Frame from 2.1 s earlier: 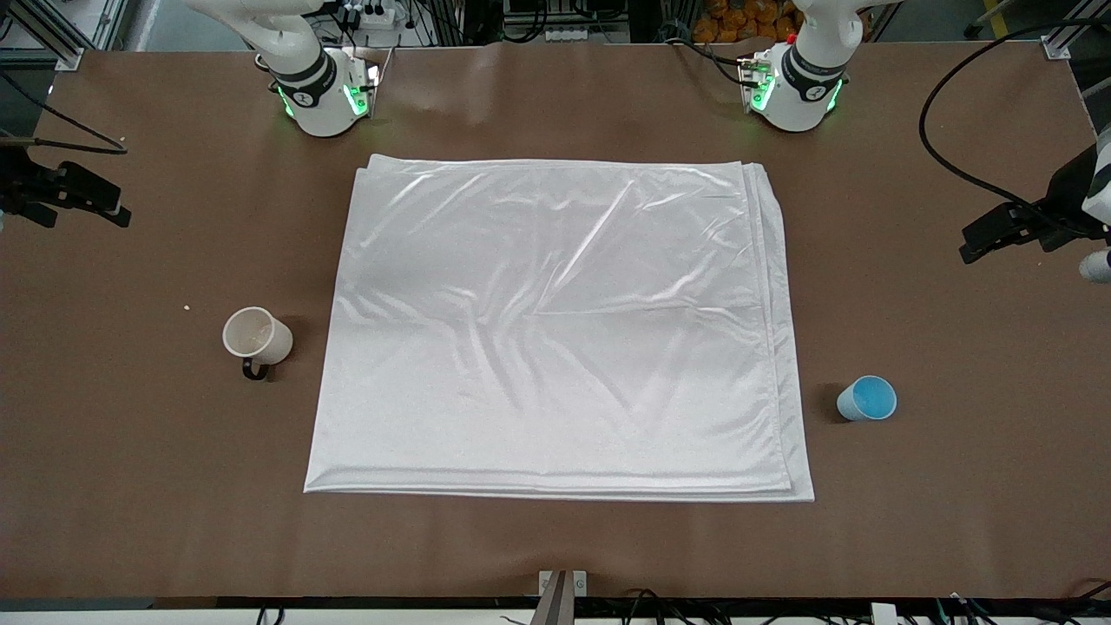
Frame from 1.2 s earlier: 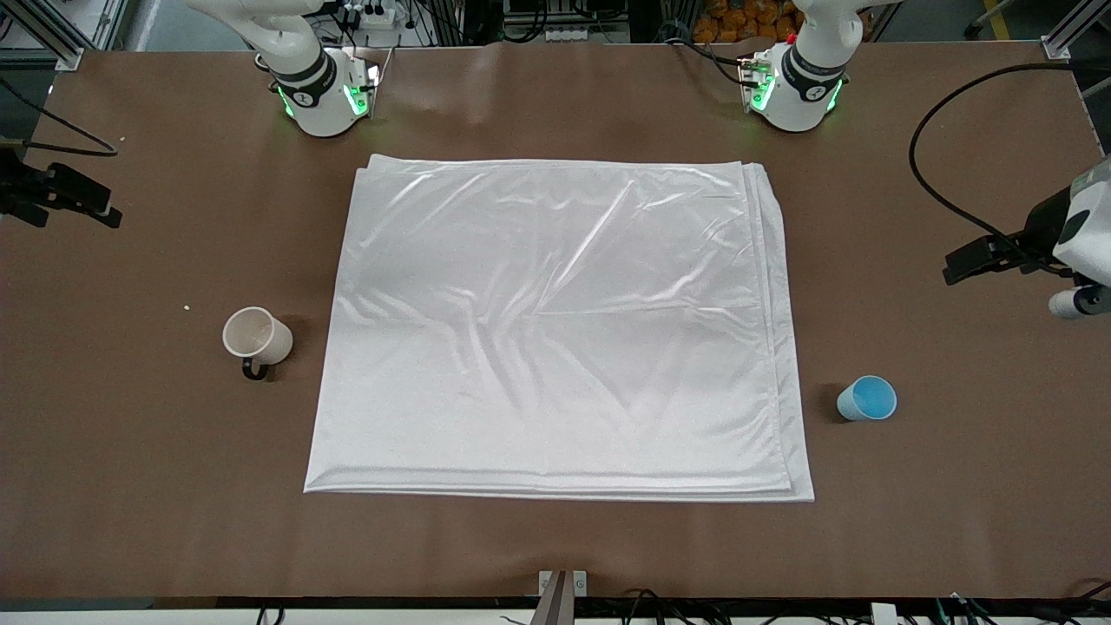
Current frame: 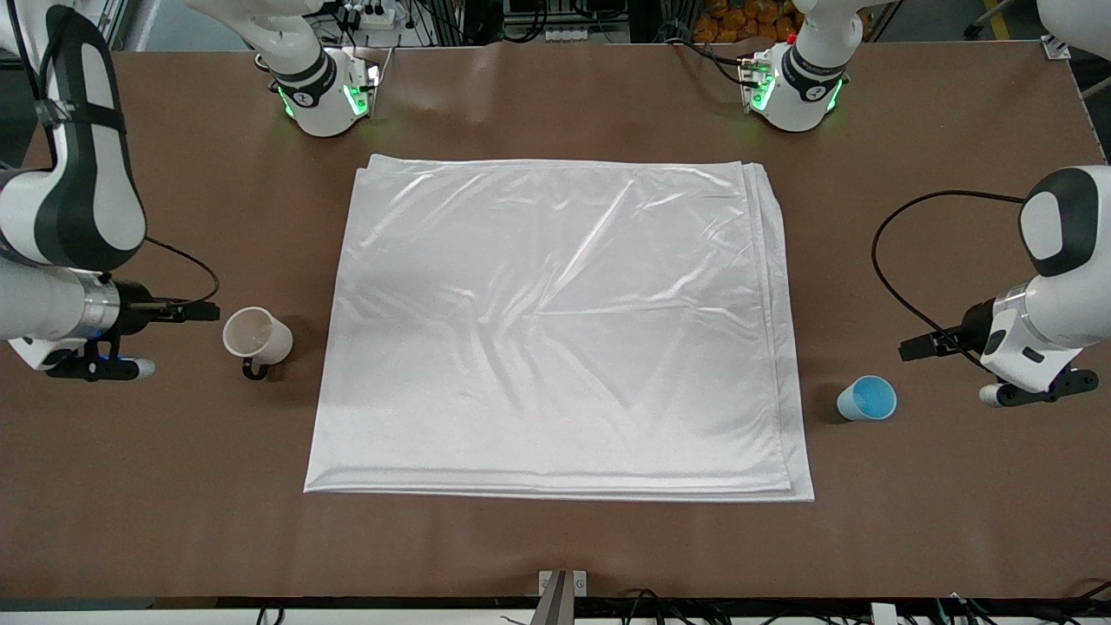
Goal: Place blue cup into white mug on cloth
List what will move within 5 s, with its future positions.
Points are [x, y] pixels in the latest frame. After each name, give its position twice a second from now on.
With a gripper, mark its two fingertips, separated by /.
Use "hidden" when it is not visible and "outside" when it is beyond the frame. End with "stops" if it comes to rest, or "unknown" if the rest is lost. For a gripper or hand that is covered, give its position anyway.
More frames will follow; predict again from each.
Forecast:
white mug with black handle: [257, 339] [257, 339] [257, 339] [258, 336] [267, 329] [292, 325] [360, 319] [446, 313] [496, 316] [541, 323] [553, 325]
blue cup: [866, 399] [866, 399] [866, 399] [866, 399] [866, 399] [866, 399] [873, 400] [885, 401] [890, 394] [858, 377] [786, 343]
robot's left gripper: [904, 355]/[958, 344] [886, 373]/[935, 362] [876, 390]/[921, 380] [870, 393]/[914, 382] [866, 398]/[909, 387] [869, 399]/[892, 393] [878, 398]/[881, 398] [896, 404]/[898, 404] [907, 401]/[909, 401] [874, 384]/[877, 384] [803, 348]/[806, 348]
robot's right gripper: [163, 311]/[215, 313] [204, 344]/[252, 346] [222, 352]/[267, 353] [234, 354]/[266, 355] [249, 354]/[258, 354] [275, 348]/[283, 349] [336, 340]/[344, 342] [425, 330]/[433, 335] [472, 331]/[478, 337] [515, 336]/[520, 343] [529, 335]/[535, 343]

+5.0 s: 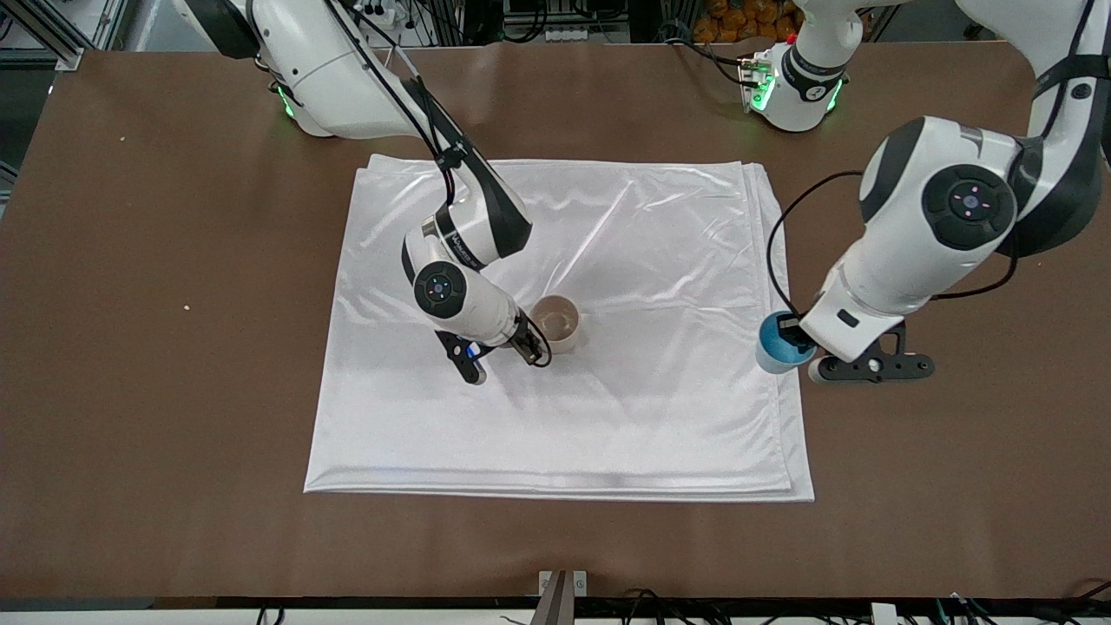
blue cup: [785, 342] [714, 316] [617, 284] [559, 286] [552, 303] [552, 314] stops
robot's left gripper: [801, 347]/[804, 347] [731, 319]/[734, 319] [637, 279]/[639, 279] [570, 279]/[572, 278] [567, 298]/[569, 297] [563, 307]/[565, 307] [561, 310]/[572, 307] [539, 315]/[586, 305] [586, 286]/[644, 271] [672, 238]/[740, 226] [787, 228]/[857, 212]
robot's right gripper: [529, 335]/[535, 343] [496, 327]/[522, 358] [420, 331]/[460, 354] [386, 337]/[429, 356] [348, 346]/[392, 359] [309, 338]/[355, 344] [270, 312]/[316, 316] [202, 257]/[256, 261] [160, 233]/[219, 238] [124, 229]/[191, 236] [79, 214]/[153, 222]

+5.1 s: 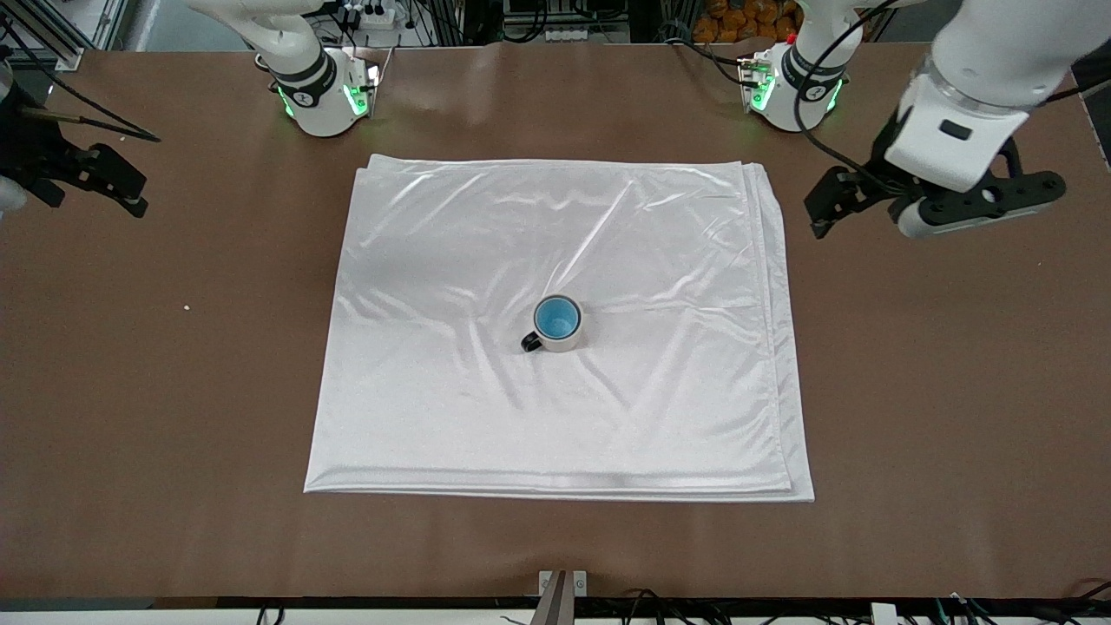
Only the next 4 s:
robot's left gripper: [817, 233]/[888, 218] [879, 244]/[951, 236] [901, 256]/[971, 245] [915, 262]/[985, 249] [915, 267]/[983, 255] [934, 270]/[1003, 258] [944, 270]/[1015, 259] [961, 270]/[1034, 259] [961, 269]/[1035, 257]
robot's right gripper: [64, 201]/[141, 211] [42, 195]/[116, 202] [43, 199]/[116, 205] [56, 210]/[128, 215] [59, 210]/[131, 216] [67, 212]/[137, 218] stops

